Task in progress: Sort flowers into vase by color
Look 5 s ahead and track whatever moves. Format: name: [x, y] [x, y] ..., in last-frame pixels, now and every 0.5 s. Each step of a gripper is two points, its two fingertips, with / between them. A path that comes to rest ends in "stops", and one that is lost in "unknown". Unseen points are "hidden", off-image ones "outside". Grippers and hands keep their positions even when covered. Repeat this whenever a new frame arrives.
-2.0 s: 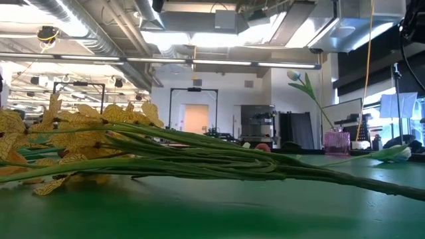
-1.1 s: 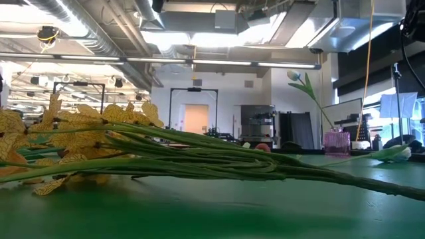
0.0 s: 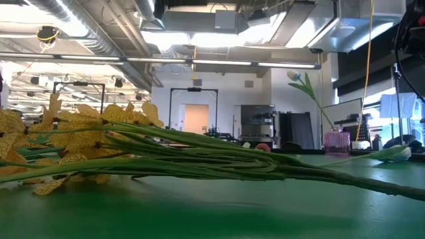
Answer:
pink flower with green stem: [247, 151] [247, 151] [247, 151] [247, 151] [247, 151] [247, 151] [247, 151] [247, 151] [247, 150] [246, 148] [243, 114]
robot's left gripper: [209, 4]/outside [179, 83]/[184, 80] [97, 102]/[100, 103] [123, 96]/[125, 96] [201, 89]/[205, 83] [212, 110]/[216, 105] [221, 139]/[230, 133] [227, 156]/[236, 152] [200, 167]/[209, 170] [198, 170]/[198, 170] [217, 70]/[217, 70]

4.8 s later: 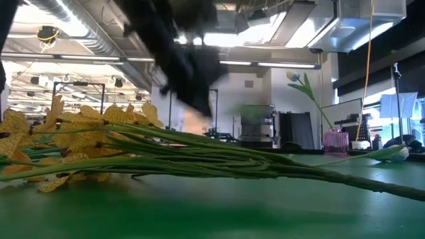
robot's left gripper: [211, 119]/[211, 119] outside outside outside outside outside outside outside outside outside outside

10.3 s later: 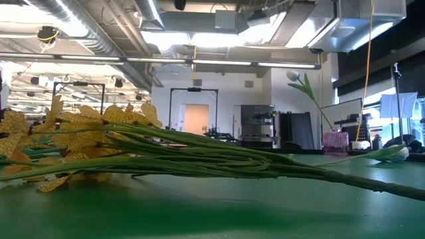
robot's left gripper: outside outside outside outside [249, 4]/outside [303, 36]/[309, 18] [300, 45]/[306, 29] [297, 52]/[303, 38] [293, 57]/[301, 44] [294, 49]/[302, 36] [295, 47]/[303, 33]
robot's right gripper: outside outside outside/[414, 45] outside outside/[413, 108] [399, 77]/[390, 97] outside outside outside outside outside

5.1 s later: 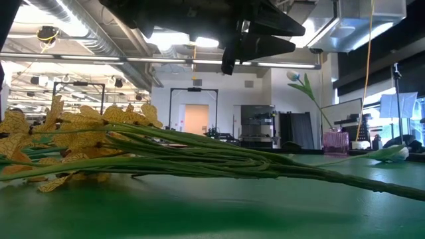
robot's left gripper: [295, 47]/[303, 33] [295, 48]/[303, 34] [295, 49]/[303, 35] [295, 49]/[303, 35] [297, 48]/[304, 33] [312, 9]/outside outside outside outside outside outside

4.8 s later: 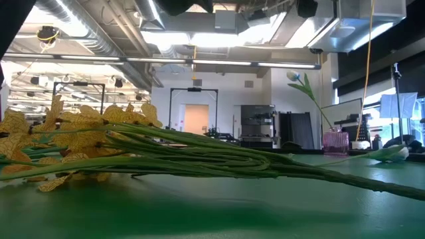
pink flower with green stem: hidden hidden hidden hidden hidden hidden hidden [412, 30] [404, 24] [394, 19] [385, 15]
clear glass vase: hidden hidden hidden hidden hidden hidden hidden [410, 112] [415, 110] [420, 107] [422, 106]
robot's left gripper: outside outside outside outside outside outside outside outside [369, 14]/[377, 6] [356, 29]/[371, 17] [327, 15]/[338, 5]
robot's right gripper: outside outside outside outside outside outside outside [408, 97]/[405, 102] outside/[420, 101] outside outside

